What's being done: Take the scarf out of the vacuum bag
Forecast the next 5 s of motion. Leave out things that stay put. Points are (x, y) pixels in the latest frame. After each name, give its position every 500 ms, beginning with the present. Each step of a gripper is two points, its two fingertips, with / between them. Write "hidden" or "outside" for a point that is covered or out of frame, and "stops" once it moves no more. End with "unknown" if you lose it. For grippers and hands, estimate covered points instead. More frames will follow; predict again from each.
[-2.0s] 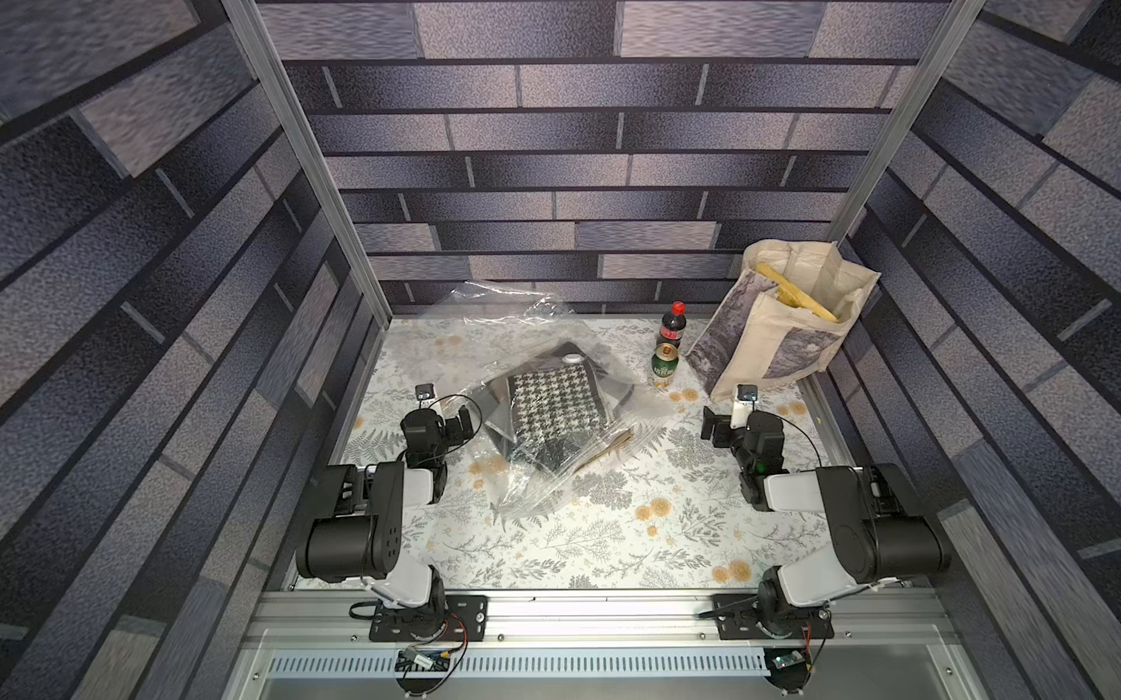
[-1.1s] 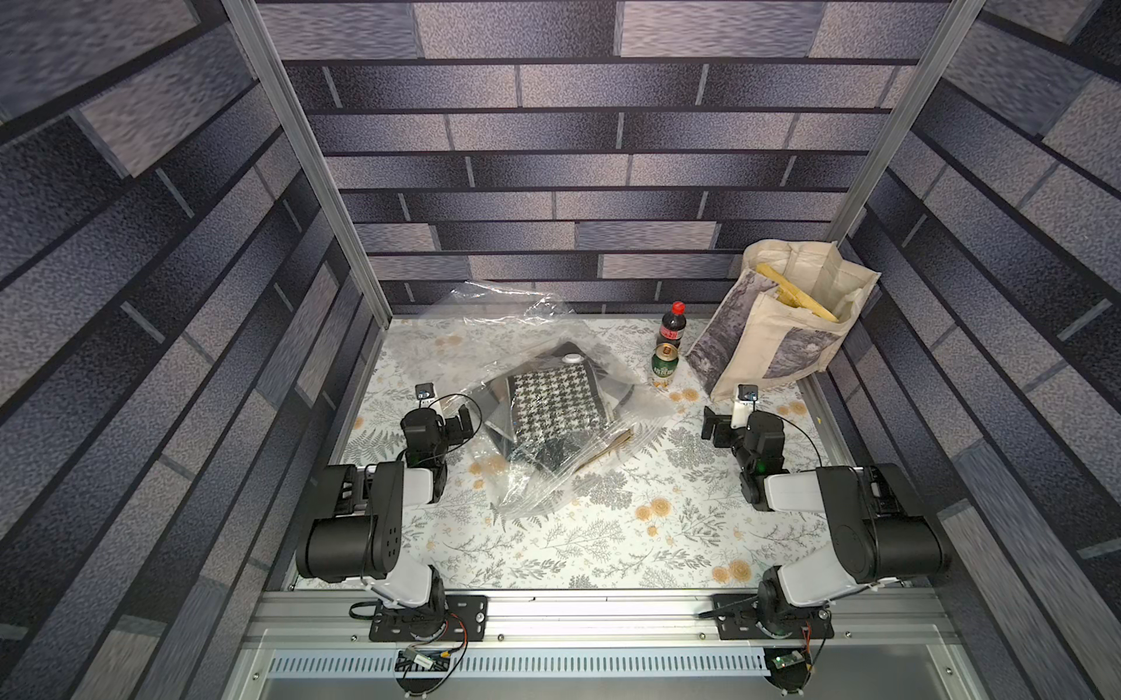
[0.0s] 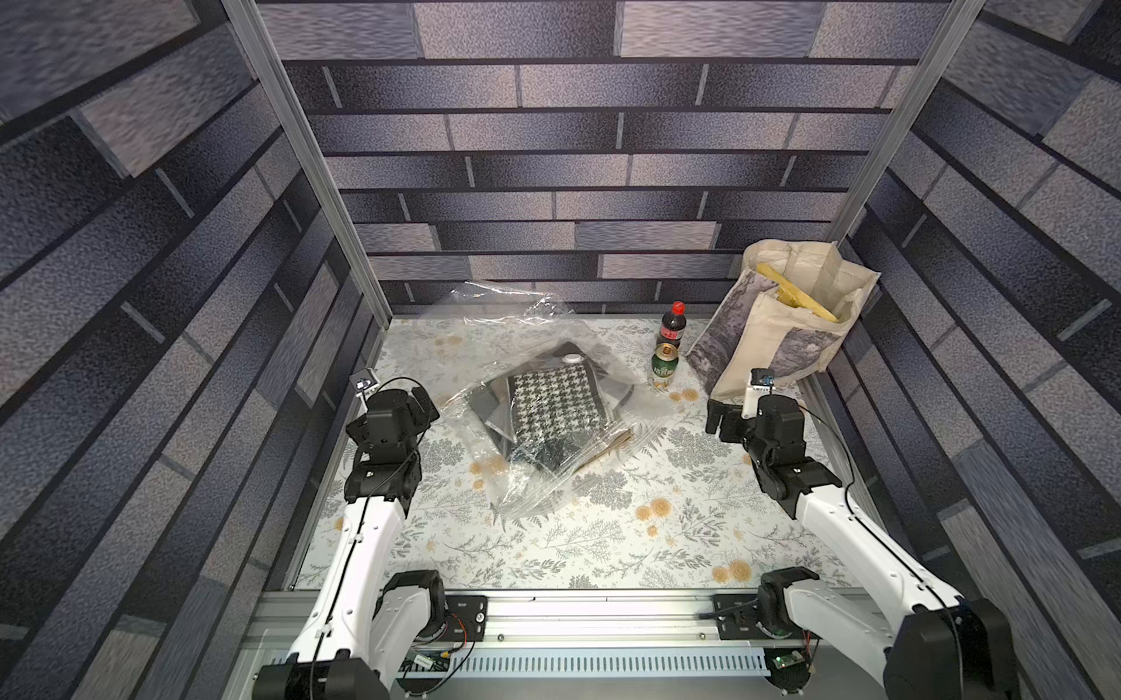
robot's left gripper: (370, 415)/(416, 391) (417, 409)/(461, 391) (548, 413)/(593, 437) (565, 436)/(600, 472) (565, 460)/(594, 500) (561, 464)/(580, 487) (564, 464)/(564, 465) (550, 450)/(551, 450) (545, 424)/(546, 425) (541, 412)/(541, 412) (534, 413)/(535, 414)
robot's right gripper: (708, 402)/(752, 405) (692, 426)/(734, 435) (676, 433)/(713, 446) (660, 428)/(688, 444) (671, 421)/(694, 445) (674, 423)/(696, 448) (670, 435)/(690, 460) (661, 436)/(678, 459) (643, 440)/(660, 461) (610, 430)/(628, 447) (566, 432)/(579, 451)

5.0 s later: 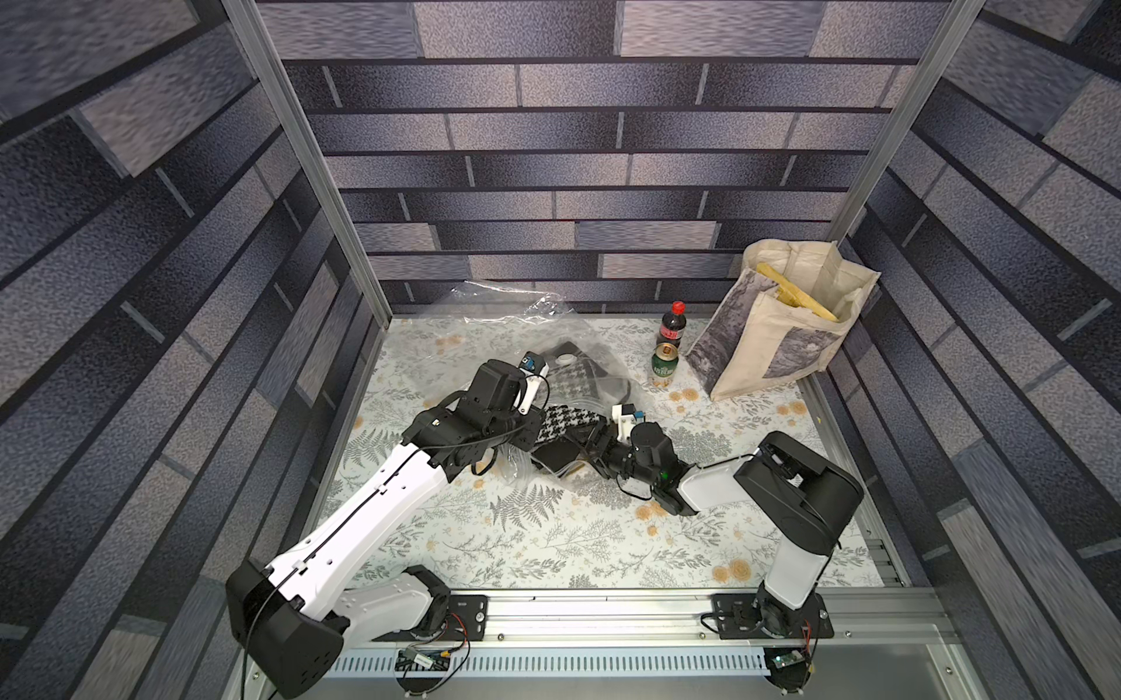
robot's right gripper: (566, 432)/(579, 451) (556, 422)/(569, 443) (559, 428)/(579, 451) (555, 426)/(570, 447) (553, 417)/(565, 438) (567, 408)/(578, 430) (571, 398)/(582, 421) (565, 385)/(573, 407) (558, 383)/(563, 396) (558, 390)/(559, 395) (563, 394)/(565, 399)

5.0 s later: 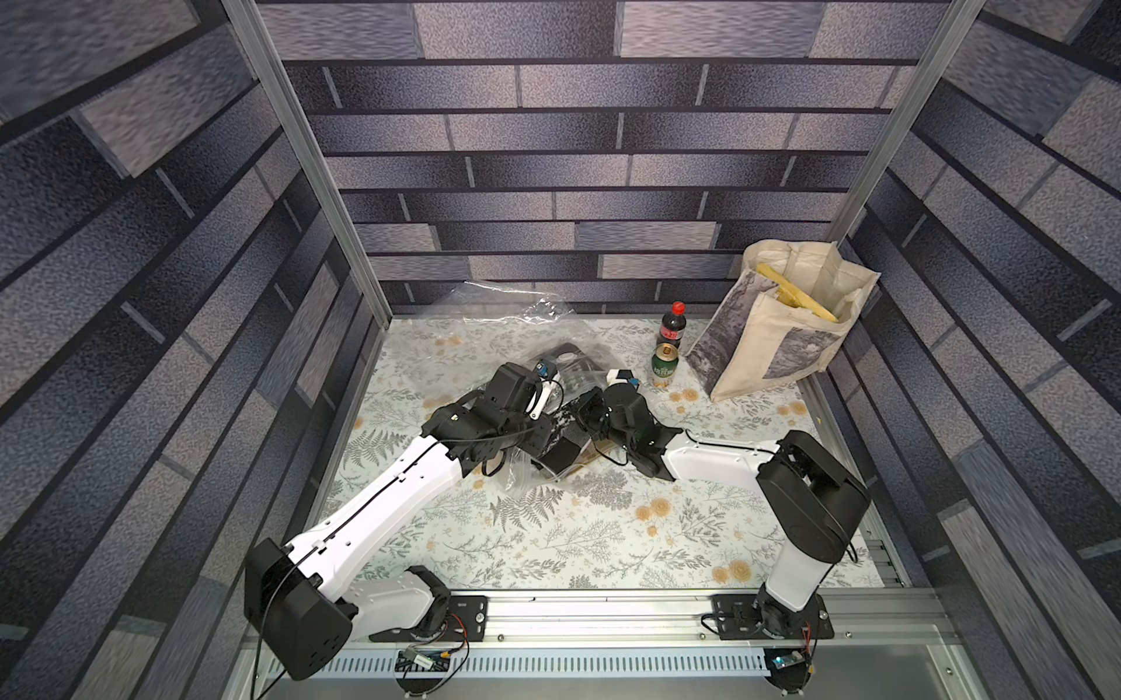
houndstooth scarf: (560, 401) (567, 428) (611, 450) (681, 473) (728, 471) (758, 455) (775, 450) (781, 450) (783, 450) (787, 448) (794, 446)
robot's right gripper: (563, 394)/(565, 399) (580, 410)/(585, 414) (637, 433)/(643, 436) (699, 453)/(706, 455) (741, 445)/(749, 445) (771, 429)/(779, 428) (776, 423)/(823, 422) (749, 439)/(796, 459) (730, 464)/(767, 497) (750, 468)/(787, 500) (735, 440)/(774, 469)

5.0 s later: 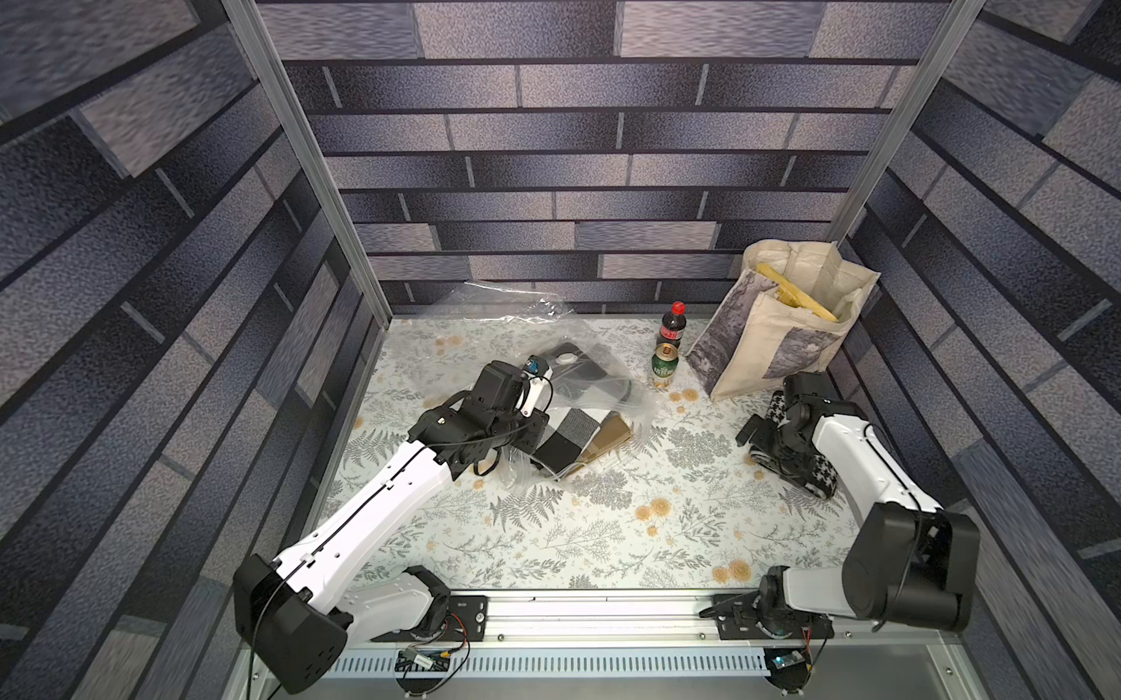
robot's left gripper: (538, 418)/(539, 418) (539, 418)/(539, 418) (543, 422)/(543, 423) (558, 405)/(558, 406) stops
robot's right gripper: (740, 445)/(778, 475) (663, 419)/(691, 443) (591, 420)/(614, 435) (586, 416)/(608, 431) (581, 419)/(603, 436) (575, 414)/(593, 434) (563, 410)/(580, 430) (562, 406)/(571, 426) (561, 403)/(569, 418) (554, 399)/(565, 418) (557, 418)/(558, 420)

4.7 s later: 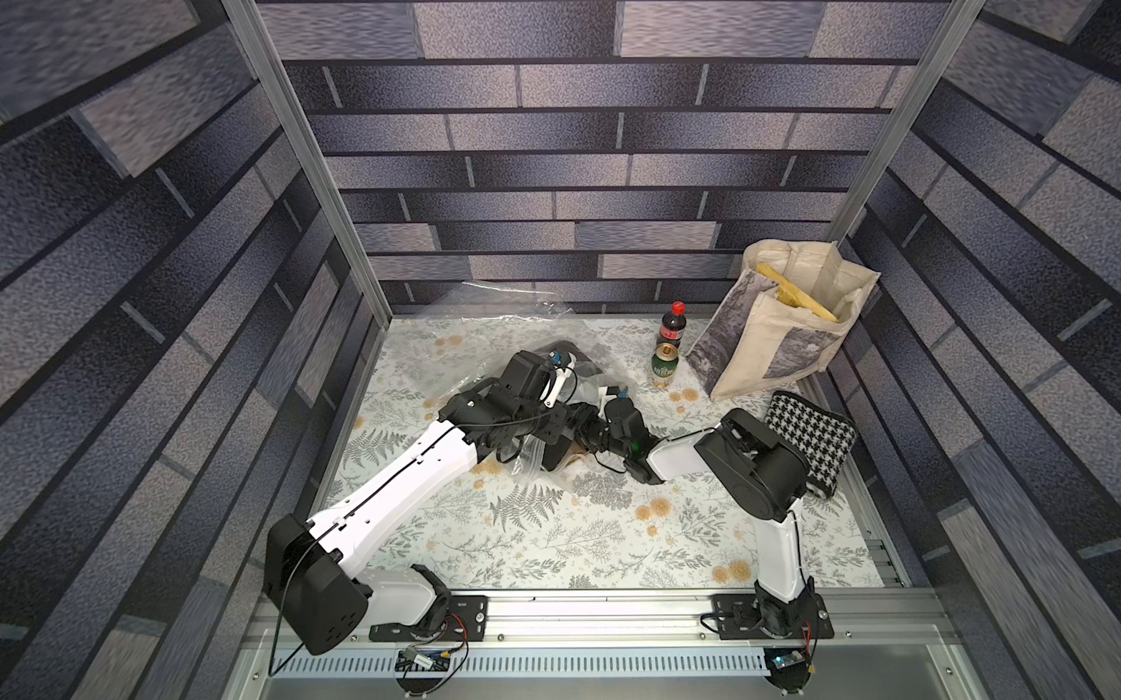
grey and black checked scarf: (552, 402) (551, 402) (550, 401) (550, 402) (554, 415) (564, 441) (571, 449) (577, 456) (596, 465) (624, 477) (665, 491)
robot's right gripper: (554, 411)/(562, 425) (557, 417)/(558, 419) (554, 410)/(556, 413) (555, 405)/(556, 407) (569, 425)/(571, 427) (587, 456)/(590, 458) (599, 464)/(603, 465) (601, 464)/(604, 466) (613, 483)/(617, 484) (654, 511)/(658, 512) (694, 522)/(699, 524)

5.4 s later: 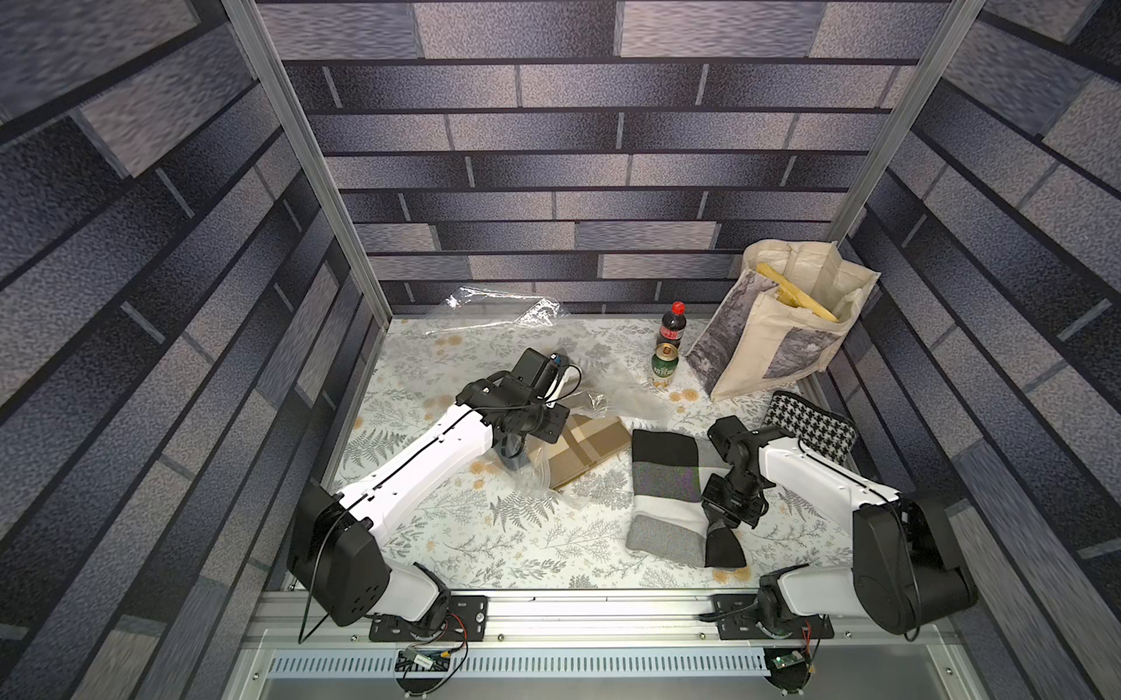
grey and black checked scarf: (687, 497) (702, 502) (706, 504) (699, 491) (689, 465) (690, 450) stops
robot's left gripper: (554, 420)/(554, 420) (531, 400)/(532, 400) (506, 389)/(506, 389) (499, 385)/(500, 385) (507, 388)/(507, 388) (509, 389)/(510, 389) (509, 389)/(510, 389) (511, 389)/(511, 389) (516, 390)/(516, 390) (529, 400)/(530, 400) (546, 412)/(546, 412)
robot's right gripper: (714, 525)/(718, 527) (731, 531)/(736, 533) (737, 529)/(742, 532) (730, 522)/(734, 525) (710, 479)/(713, 481) (720, 458)/(723, 460) (714, 450)/(725, 459) (712, 435)/(749, 461) (697, 419)/(733, 446) (633, 422)/(663, 443) (599, 435)/(631, 450)

